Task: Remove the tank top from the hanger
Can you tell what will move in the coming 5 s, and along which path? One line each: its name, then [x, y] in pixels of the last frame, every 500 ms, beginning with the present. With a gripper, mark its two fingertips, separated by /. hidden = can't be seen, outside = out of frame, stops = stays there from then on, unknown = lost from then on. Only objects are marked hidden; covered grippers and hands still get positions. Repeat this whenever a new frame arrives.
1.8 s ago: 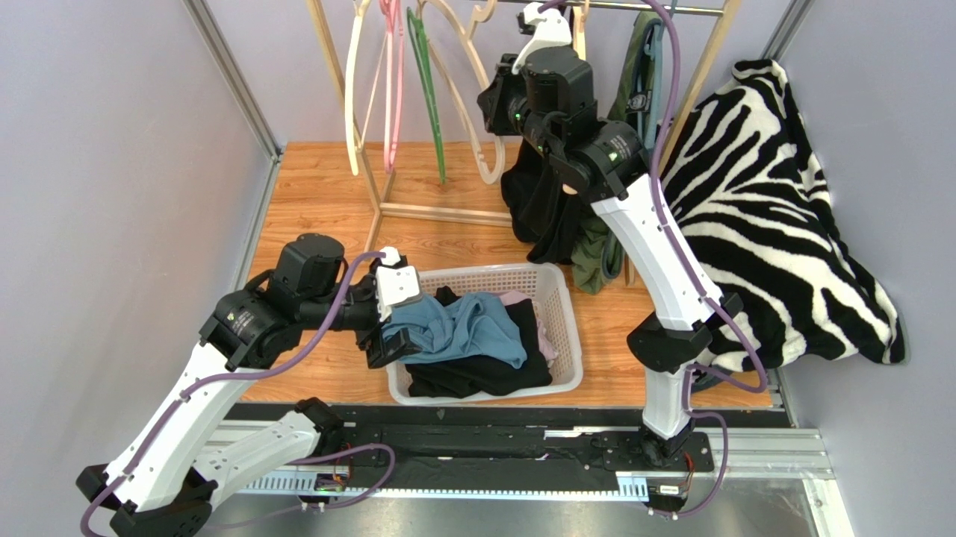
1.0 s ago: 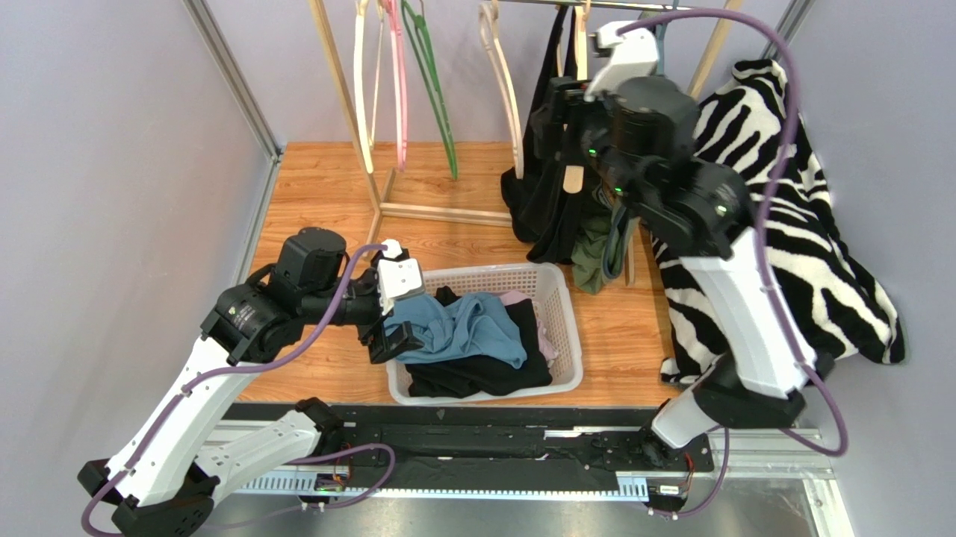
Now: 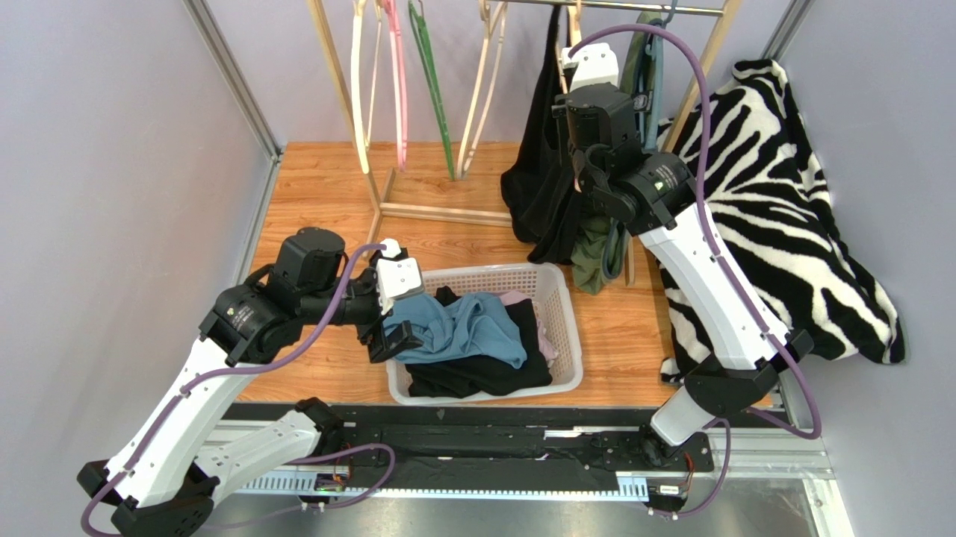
black tank top: [548, 161] [552, 161] [566, 164] [551, 161] [550, 161] [548, 161] [555, 174] [571, 201] [593, 187] [586, 167] [602, 162]
wide cream hanger: [575, 87] [590, 87] [605, 89] [572, 84] [576, 86] [586, 81] [588, 104] [590, 152] [672, 121] [721, 70] [783, 26]
green printed tank top: [618, 176] [619, 176] [624, 176] [621, 176] [621, 176] [621, 176] [626, 175] [635, 172] [647, 181] [649, 186] [640, 183]
robot's right gripper: [574, 131]/[586, 131] [589, 124]/[600, 124] [622, 111]/[634, 112] [563, 133]/[589, 134] [566, 157]/[576, 157] [572, 145]/[582, 145] [582, 182]/[591, 181] [617, 277]/[624, 272] [704, 325]/[707, 311] [658, 222]/[661, 207] [693, 148]/[695, 130]

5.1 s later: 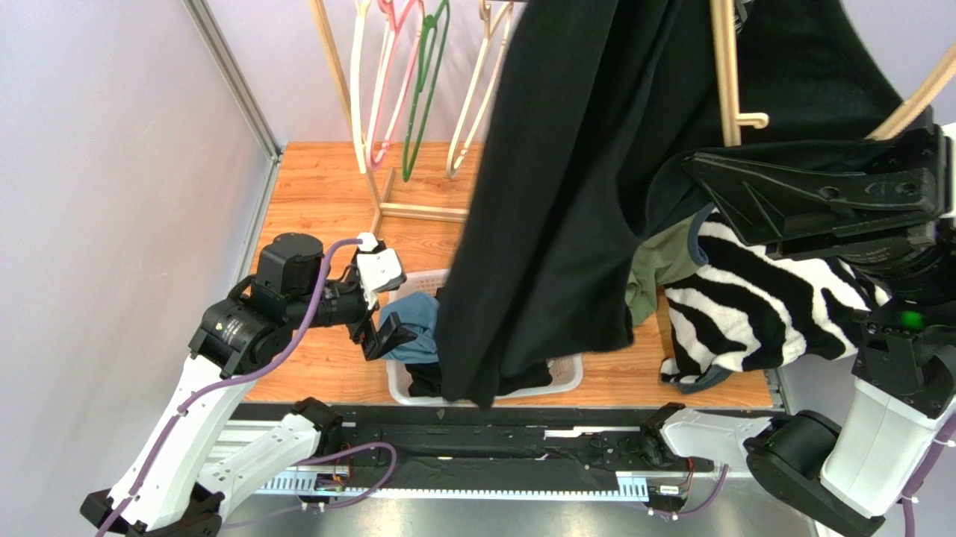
black tank top: [612, 164] [553, 231] [566, 209] [521, 194] [500, 230] [470, 298] [468, 328] stops
wide cream hanger: [799, 22] [592, 30] [634, 18] hidden [493, 22] [422, 223] [431, 298] [439, 318] [436, 308] [430, 289] [430, 289]
robot's left gripper: [399, 287]/[417, 334] [393, 287]/[413, 334] [391, 286]/[412, 333] [392, 286]/[411, 333] [391, 288]/[410, 337] [349, 284]/[371, 346] [352, 241]/[374, 309] [371, 273]/[379, 339] [390, 294]/[390, 301] [369, 275]/[371, 283] [357, 266]/[360, 272]
robot's right gripper: [687, 148]/[689, 129] [556, 140]/[560, 130] [574, 95]/[579, 85] [526, 12]/[532, 4] [483, 111]/[489, 104] [512, 314]/[515, 306] [536, 373]/[537, 363] [545, 375]/[546, 365] [544, 375]/[545, 364] [542, 318]/[558, 295] [560, 297]/[572, 289]

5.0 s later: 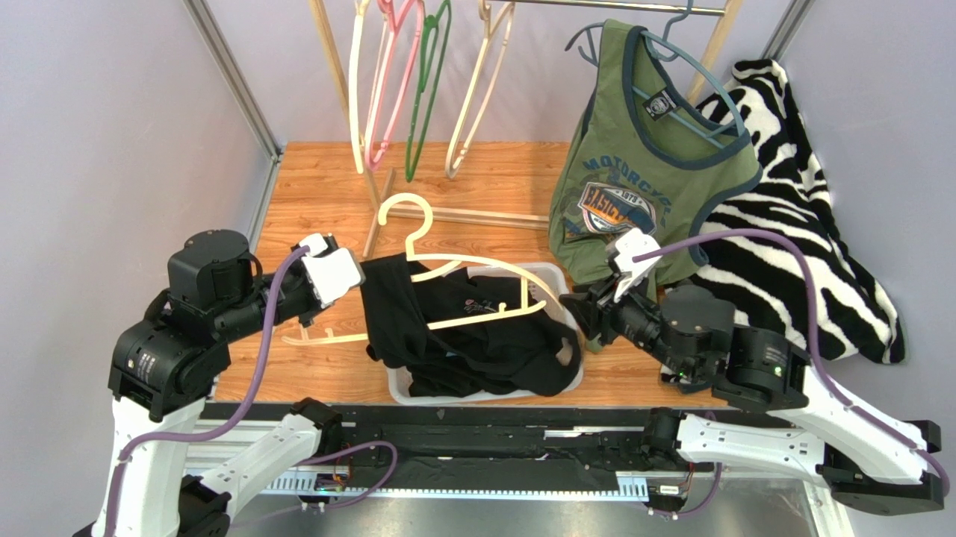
black tank top: [465, 330] [460, 330] [465, 331] [465, 331] [465, 325] [465, 319] [465, 316] [465, 313] [463, 300] [456, 278] [464, 305]
wide cream hanger: [430, 289] [427, 292] [435, 306] [435, 310] [454, 276] [462, 257] [460, 251] [462, 248] [492, 245] [592, 212] [633, 175]
robot's left gripper: [357, 266]/[359, 272] [361, 269]/[363, 274] [378, 274]/[379, 280] [372, 265]/[373, 271] [348, 217]/[376, 282] [400, 239]/[420, 292] [418, 250]/[418, 250] [412, 255]/[412, 255] [374, 210]/[374, 210] [337, 158]/[337, 158] [380, 176]/[380, 176]
robot's right gripper: [558, 299]/[569, 292] [554, 307]/[579, 279] [496, 321]/[519, 277] [514, 329]/[516, 324] [539, 296]/[543, 290] [538, 285]/[542, 277] [534, 279]/[538, 272] [531, 274]/[536, 267] [573, 277]/[578, 270] [680, 262]/[685, 256] [704, 233]/[712, 229]

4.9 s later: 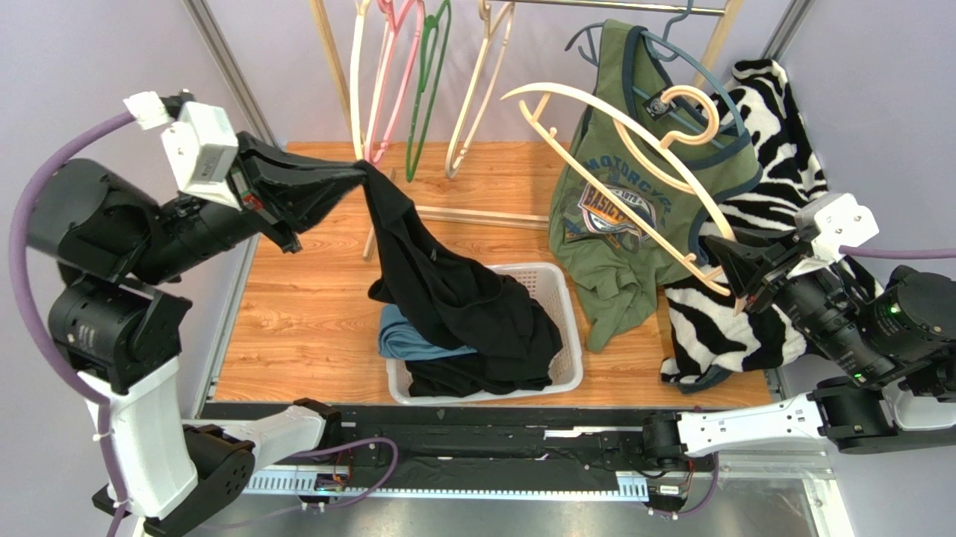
black tank top: [463, 300] [469, 328] [469, 334] stops
wide cream hanger: [636, 179] [619, 158] [577, 157] [576, 157] [582, 135] [579, 102] [568, 74] [569, 67] [559, 67] [517, 67] [538, 70]
robot's left gripper: [369, 166]/[369, 166] [435, 252]/[435, 252] [431, 298]/[431, 298] [427, 312]/[427, 312] [419, 297]/[433, 338] [404, 273]/[422, 320] [385, 279]/[404, 330] [382, 285]/[401, 337] [378, 283]/[397, 335] stops
robot's right gripper: [705, 237]/[712, 233] [677, 225]/[685, 221] [631, 220]/[639, 217] [619, 213]/[627, 211] [622, 169]/[630, 168] [616, 138]/[624, 137] [597, 111]/[605, 111] [598, 99]/[606, 99] [584, 105]/[591, 105] [550, 115]/[556, 114] [581, 119]/[639, 113]

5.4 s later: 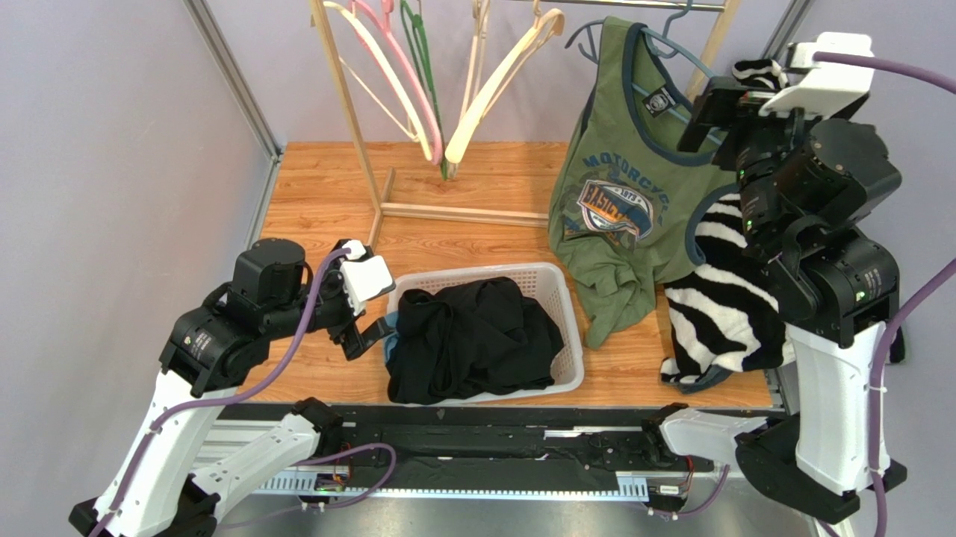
wide cream hanger: [499, 78] [530, 81] [531, 84] [534, 85] [546, 85] [540, 85] [535, 85] [549, 85] [533, 85] hidden hidden
green printed tank top: [639, 182] [637, 183] [626, 185] [619, 187] [616, 185] [618, 175] [618, 175] [623, 198] [668, 205] [588, 173] [551, 169]
blue hanger: [669, 82] [667, 82] [658, 82] [654, 82] [653, 79] [661, 72] [658, 74] [657, 130] [750, 104] [713, 41] [650, 49]
robot's right gripper: [697, 95]/[770, 108] [711, 113]/[758, 139] [693, 123]/[708, 130] [621, 125]/[648, 131] [649, 124]/[655, 125] [661, 98]/[667, 99] [659, 109]/[665, 109] [667, 180]/[674, 180] [781, 217]/[788, 212] [746, 97]/[751, 89] [681, 51]/[684, 44]

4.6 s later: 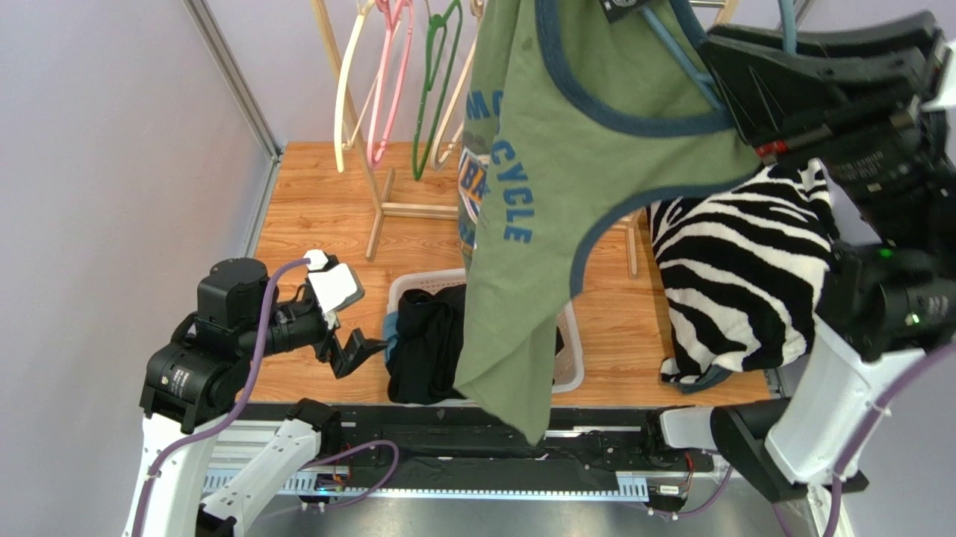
green printed tank top: [565, 164] [545, 171] [479, 278] [473, 309] [472, 317] [465, 320] [463, 321] [461, 321] stops
blue hanger: [702, 22] [628, 59] [448, 209] [445, 270] [445, 295] [441, 304] [438, 313] [436, 318] [432, 323] [428, 329] [426, 330]
robot's left gripper: [365, 292]/[389, 340] [367, 294]/[390, 342] [300, 261]/[341, 325] [302, 249]/[341, 316] [362, 257]/[372, 311] [377, 278]/[381, 338] [381, 298]/[382, 346] [375, 289]/[380, 351] [357, 289]/[369, 354] [372, 295]/[378, 341] [379, 318]/[380, 326]
robot's right gripper: [717, 40]/[721, 33] [644, 113]/[646, 106] [528, 247]/[529, 241] [522, 294]/[523, 288] [518, 317]/[519, 310] [510, 323]/[510, 317] [503, 330]/[503, 323] [505, 336]/[505, 329] [505, 338]/[505, 331] [498, 345]/[499, 338] [490, 339]/[490, 331]

